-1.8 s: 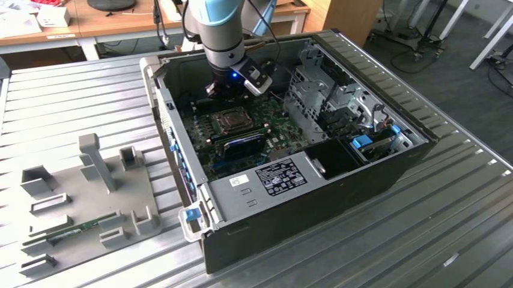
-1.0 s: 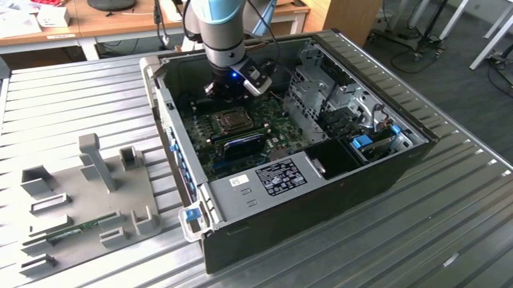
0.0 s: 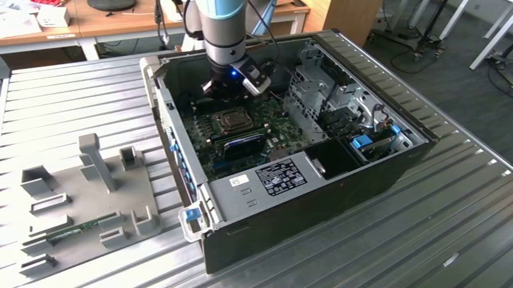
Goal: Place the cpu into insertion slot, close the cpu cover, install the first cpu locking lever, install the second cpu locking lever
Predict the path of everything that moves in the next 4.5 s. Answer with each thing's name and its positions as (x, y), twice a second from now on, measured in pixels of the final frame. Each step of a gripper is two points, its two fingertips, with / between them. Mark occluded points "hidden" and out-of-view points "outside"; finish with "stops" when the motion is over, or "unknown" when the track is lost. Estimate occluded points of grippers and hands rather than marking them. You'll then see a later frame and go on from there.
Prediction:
gripper: (232, 103)/(231, 103) (230, 103)/(230, 103) (229, 103)/(229, 103) (229, 103)/(228, 103) (228, 103)/(228, 103) (228, 103)/(228, 103) (227, 103)/(227, 103) (225, 105)/(224, 105) (223, 108)/(223, 108) (224, 110)/(223, 110)

